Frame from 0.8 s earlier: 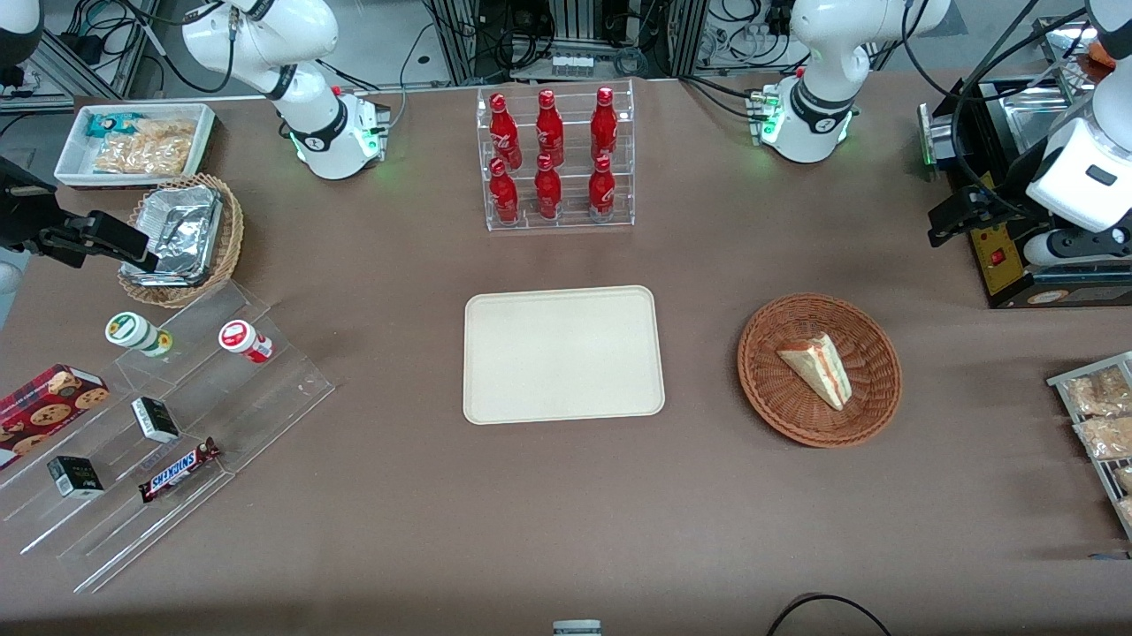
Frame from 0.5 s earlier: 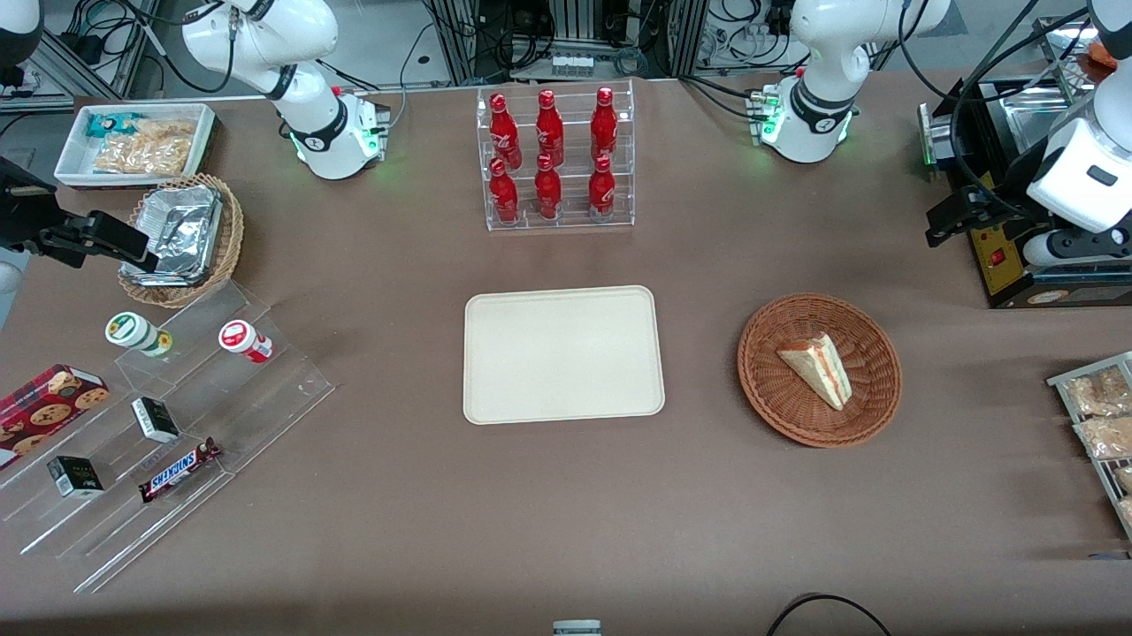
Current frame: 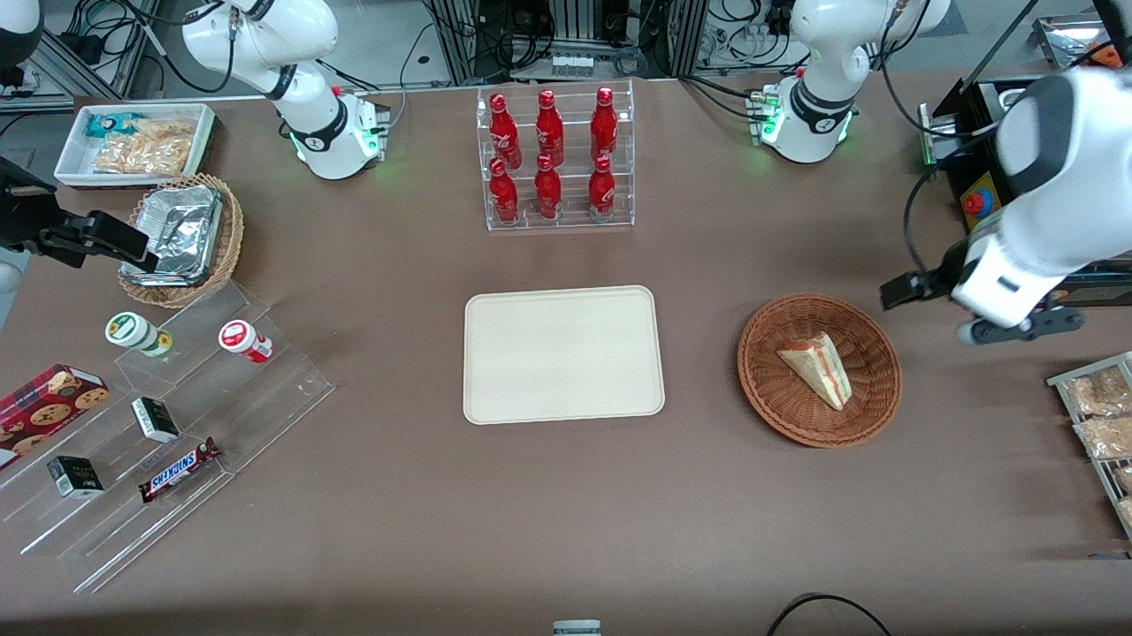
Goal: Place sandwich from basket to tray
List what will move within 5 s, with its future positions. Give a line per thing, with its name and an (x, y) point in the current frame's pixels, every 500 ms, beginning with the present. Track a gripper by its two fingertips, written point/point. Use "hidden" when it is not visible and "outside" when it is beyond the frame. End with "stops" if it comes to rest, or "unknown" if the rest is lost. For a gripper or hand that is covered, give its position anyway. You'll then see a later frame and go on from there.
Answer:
triangular sandwich: (817, 369) (817, 369) (817, 369) (817, 369) (821, 373) (829, 374) (746, 348) (643, 334) (572, 338) (559, 350) (557, 350)
gripper: (889, 301)/(948, 291) (823, 346)/(861, 318) (814, 362)/(846, 332) (804, 365)/(835, 335) (800, 365)/(824, 341) (823, 357)/(830, 351) (775, 317)/(782, 313) (627, 295)/(635, 293) (554, 303)/(561, 303) (556, 327)/(563, 326) (548, 328)/(568, 328)

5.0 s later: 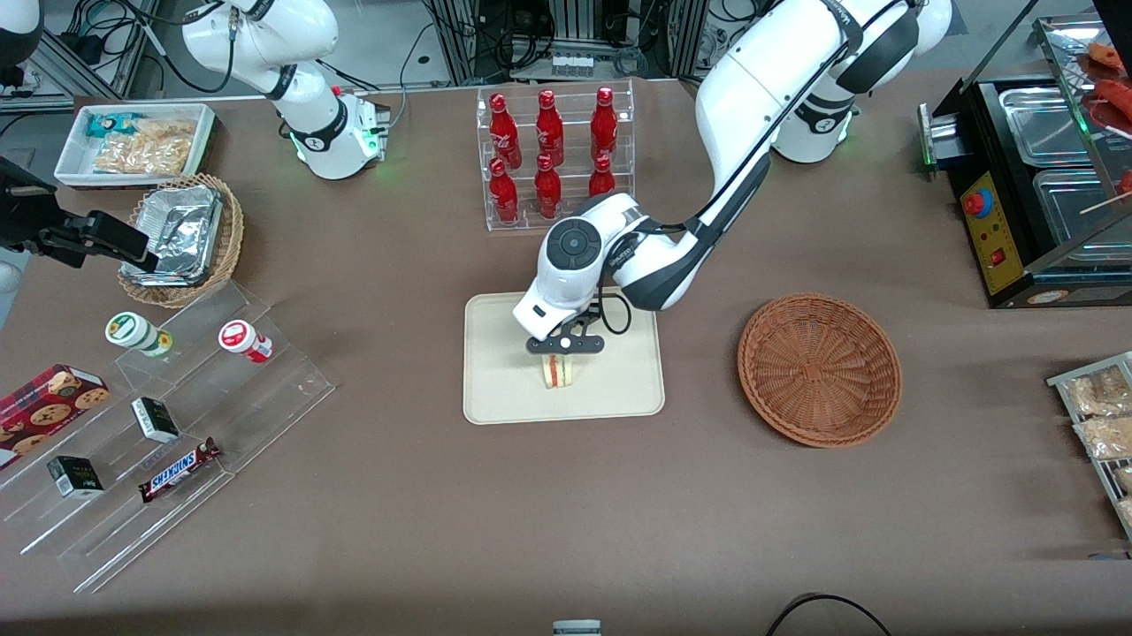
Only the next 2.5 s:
gripper: (548, 328)/(568, 328) (560, 316)/(612, 308) (696, 306)/(754, 280) (835, 291)/(898, 265) (904, 249)/(975, 235) (932, 235)/(1003, 221)

